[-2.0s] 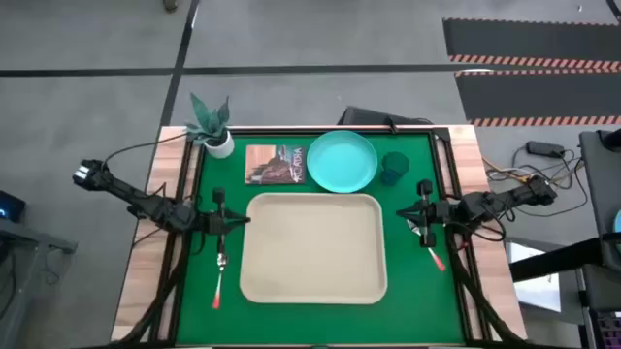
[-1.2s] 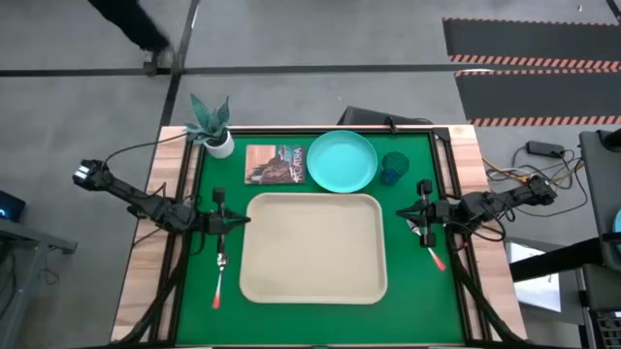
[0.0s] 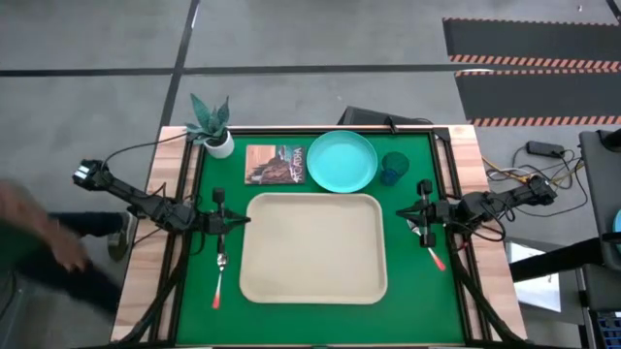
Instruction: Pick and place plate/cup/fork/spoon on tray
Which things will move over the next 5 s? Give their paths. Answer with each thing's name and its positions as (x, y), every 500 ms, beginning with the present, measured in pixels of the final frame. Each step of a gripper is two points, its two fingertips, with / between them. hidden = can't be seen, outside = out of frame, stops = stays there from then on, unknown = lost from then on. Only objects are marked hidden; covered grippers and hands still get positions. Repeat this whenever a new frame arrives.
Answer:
robot's left gripper: (252, 221)/(252, 221) (252, 221)/(252, 221) (234, 200)/(234, 200) (213, 181)/(213, 181) stops
robot's right gripper: (392, 216)/(392, 216) (392, 216)/(392, 216) (396, 205)/(396, 205) (400, 193)/(400, 193) (387, 181)/(387, 181) (361, 172)/(361, 172) (333, 162)/(333, 162) (317, 175)/(317, 175) (318, 183)/(318, 183) (318, 176)/(318, 174) (316, 182)/(317, 171)

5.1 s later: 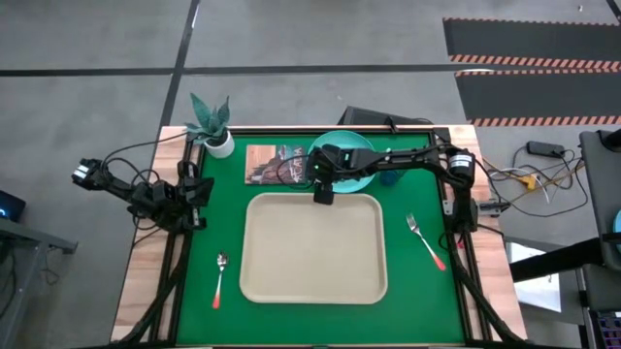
turquoise plate: (342, 161) (342, 161) (342, 161) (341, 159) (330, 153) (324, 153) (314, 160) (303, 188) (297, 211) (288, 229) (287, 237)
robot's right gripper: (315, 182)/(317, 171) (314, 184)/(317, 174) (315, 184)/(318, 175) (316, 182)/(317, 178) (316, 178)/(316, 178) (313, 177)/(313, 177) (309, 193)/(309, 193) (305, 225)/(305, 225) (302, 249)/(302, 249) (295, 268)/(295, 268) (294, 277)/(294, 277)

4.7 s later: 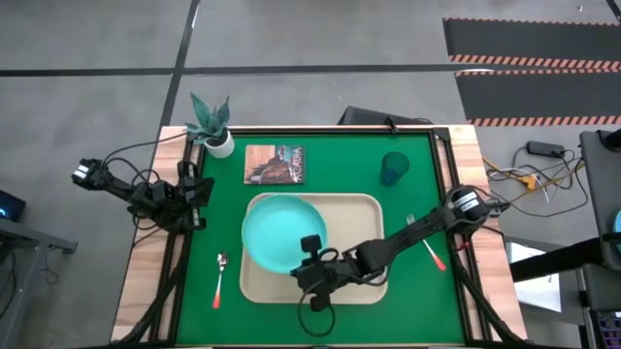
robot's right gripper: (292, 273)/(292, 273) (296, 277)/(296, 277) (300, 277)/(300, 277) (300, 278)/(300, 278) (300, 279)/(299, 276) (299, 279)/(298, 274) (311, 273)/(310, 268) (318, 252)/(318, 247) (335, 216)/(336, 212) (369, 179)/(371, 177) (381, 167)/(383, 165)

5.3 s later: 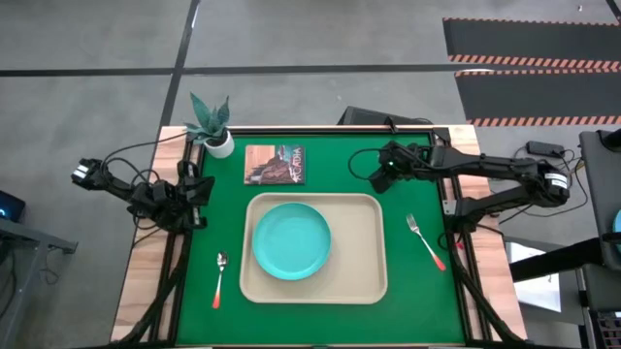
robot's right gripper: (379, 170)/(385, 165) (378, 172)/(385, 166) (378, 173)/(385, 166) (381, 172)/(384, 169) (382, 171)/(383, 170) (382, 171)/(383, 171) (383, 171)/(383, 171) (381, 168)/(381, 167) (376, 164)/(376, 164) (360, 176)/(360, 176) (350, 188)/(350, 188)

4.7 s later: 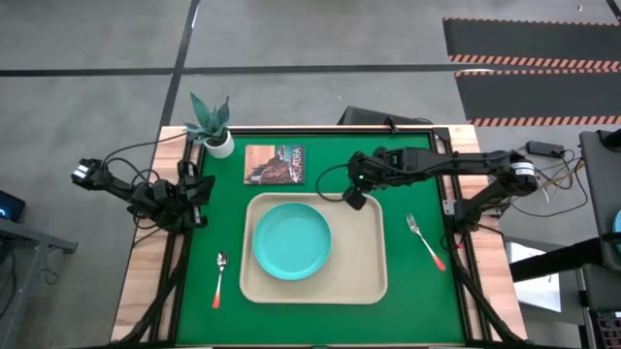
translucent blue cup: hidden hidden (353, 193) (349, 199) (346, 205) (346, 210) (346, 215) (344, 212) (342, 209) stops
robot's right gripper: (354, 180)/(354, 180) (350, 192)/(350, 191) (346, 195)/(346, 195) (341, 203)/(341, 202) (337, 211)/(337, 210) (340, 223)/(340, 223) (344, 229)/(344, 229) (340, 227)/(340, 227) (339, 223)/(339, 223) stops

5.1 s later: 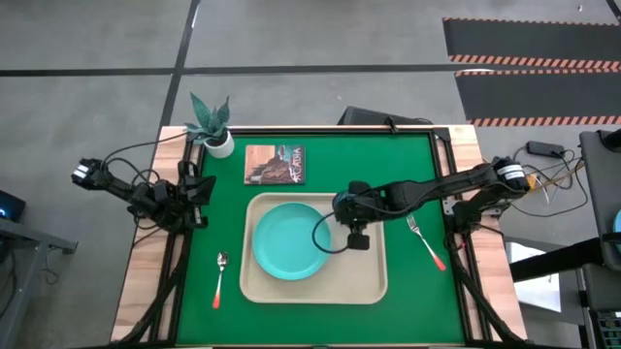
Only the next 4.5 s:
robot's left gripper: (214, 178)/(214, 178) (214, 178)/(214, 178) (214, 178)/(214, 178) (214, 178)/(214, 178) (214, 178)/(214, 178) (217, 181)/(217, 181) (240, 201)/(240, 202) (277, 215)/(277, 215) (296, 243)/(296, 243) (257, 272)/(257, 272)
robot's right gripper: (343, 219)/(343, 219) (348, 220)/(348, 219) (348, 220)/(348, 220) (345, 221)/(346, 217) (349, 234)/(349, 230) (351, 230)/(351, 230) (347, 226)/(347, 226) (357, 218)/(357, 218) (374, 209)/(374, 209) (374, 208)/(374, 208)

